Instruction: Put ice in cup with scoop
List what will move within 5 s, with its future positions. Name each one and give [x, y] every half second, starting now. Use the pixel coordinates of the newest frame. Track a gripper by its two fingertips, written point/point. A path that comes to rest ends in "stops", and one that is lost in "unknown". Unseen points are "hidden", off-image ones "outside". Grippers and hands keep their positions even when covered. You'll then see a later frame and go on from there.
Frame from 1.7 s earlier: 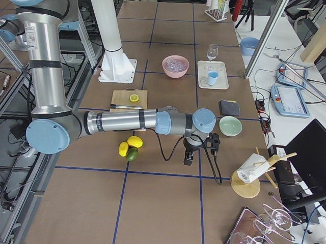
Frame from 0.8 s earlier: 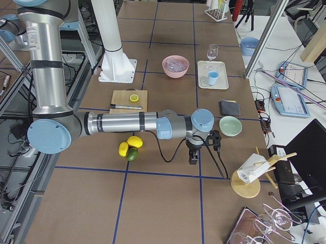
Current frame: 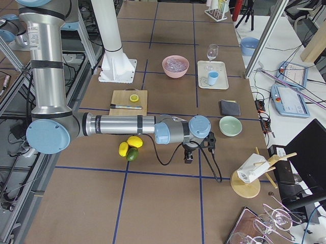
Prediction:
metal scoop: hidden hidden [175, 124] [175, 124] [175, 124] [175, 124] [175, 118] [176, 110] [176, 102] [176, 92] [177, 81]
robot's left gripper: outside/[187, 1] [189, 4]/[187, 8] [188, 17]/[181, 18] [186, 26]/[177, 26] [185, 33]/[175, 33] [185, 34]/[175, 33] [185, 34]/[175, 34] [185, 34]/[175, 34] [186, 36]/[176, 35] [184, 45]/[174, 46] [178, 53]/[168, 53]
robot's right gripper: [185, 141]/[186, 157] [184, 134]/[186, 149] [175, 121]/[176, 136] [167, 109]/[166, 123] [159, 112]/[159, 123] [156, 116]/[155, 128] [156, 118]/[156, 128] [158, 121]/[157, 123] [158, 110]/[158, 113] [158, 95]/[159, 98] [158, 86]/[160, 89]

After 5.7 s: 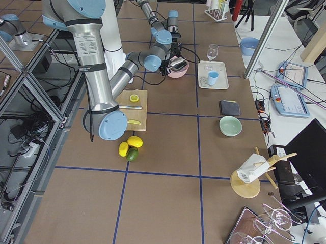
metal scoop: [177, 65] [175, 64] [174, 64] [173, 65] [173, 65] [171, 65] [170, 65] [170, 65] [172, 66] [174, 67] [176, 67]
robot's right gripper: [161, 73]/[163, 76] [162, 69]/[165, 71] [162, 70]/[165, 71] [163, 71]/[166, 71] [166, 67]/[169, 67] [165, 65]/[168, 65] [163, 67]/[166, 67] [162, 67]/[165, 68] [164, 70]/[166, 70] [164, 76]/[167, 76] [165, 76]/[168, 77]

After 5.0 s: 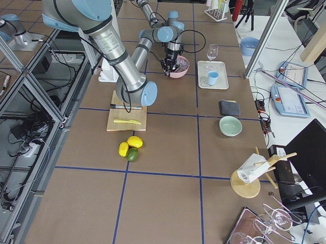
metal scoop: [176, 67] [177, 66] [179, 66] [179, 65] [178, 64] [178, 63] [184, 64] [192, 66] [200, 68] [203, 69] [202, 70]
robot's left gripper: [180, 58]/[170, 58] [181, 57]/[170, 58] [182, 56]/[171, 57] [183, 55]/[172, 56] [183, 55]/[173, 56] [184, 55]/[173, 56] [184, 54]/[173, 55] [185, 54]/[174, 55] stops
robot's right gripper: [165, 76]/[168, 77] [166, 76]/[169, 77] [166, 78]/[169, 80] [166, 78]/[168, 79] [165, 77]/[168, 79] [166, 74]/[168, 76] [165, 72]/[168, 73] [173, 73]/[175, 75] [184, 74]/[185, 76] [186, 75]/[188, 77] [186, 74]/[188, 76]

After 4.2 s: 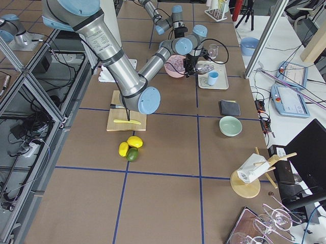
metal scoop: [203, 69] [203, 69] [202, 70] [202, 70] [202, 70] [202, 71] [203, 72] [202, 80] [197, 90] [189, 101] [180, 111]
robot's left gripper: [187, 52]/[176, 54] [187, 52]/[176, 54] [186, 52]/[176, 54] [186, 52]/[176, 54] [186, 52]/[176, 54] [186, 52]/[176, 54] [186, 52]/[176, 53] [189, 49]/[179, 51] [193, 43]/[183, 45] [193, 36]/[183, 38] [193, 35]/[183, 37]
robot's right gripper: [185, 75]/[187, 77] [186, 75]/[188, 77] [187, 73]/[189, 75] [187, 73]/[189, 75] [189, 71]/[191, 72] [190, 71]/[192, 73] [189, 71]/[191, 73] [183, 81]/[184, 83] [176, 96]/[175, 98] [163, 110]/[163, 112] [156, 115]/[156, 118]

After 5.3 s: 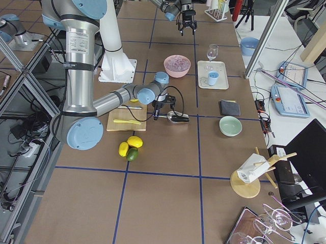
robot's left gripper: [193, 36]/[183, 37] [193, 36]/[183, 37] [193, 35]/[183, 36] [195, 30]/[186, 32] [190, 20]/[183, 22] [189, 8]/[185, 12] outside outside outside stops
robot's right gripper: [155, 118]/[155, 120] [155, 119]/[155, 121] [156, 112]/[155, 121] [158, 107]/[156, 118] [167, 107]/[163, 119] [176, 120]/[173, 134] [179, 139]/[178, 154] [178, 141]/[178, 157] [176, 142]/[177, 159] [173, 140]/[175, 157] [172, 139]/[174, 156]

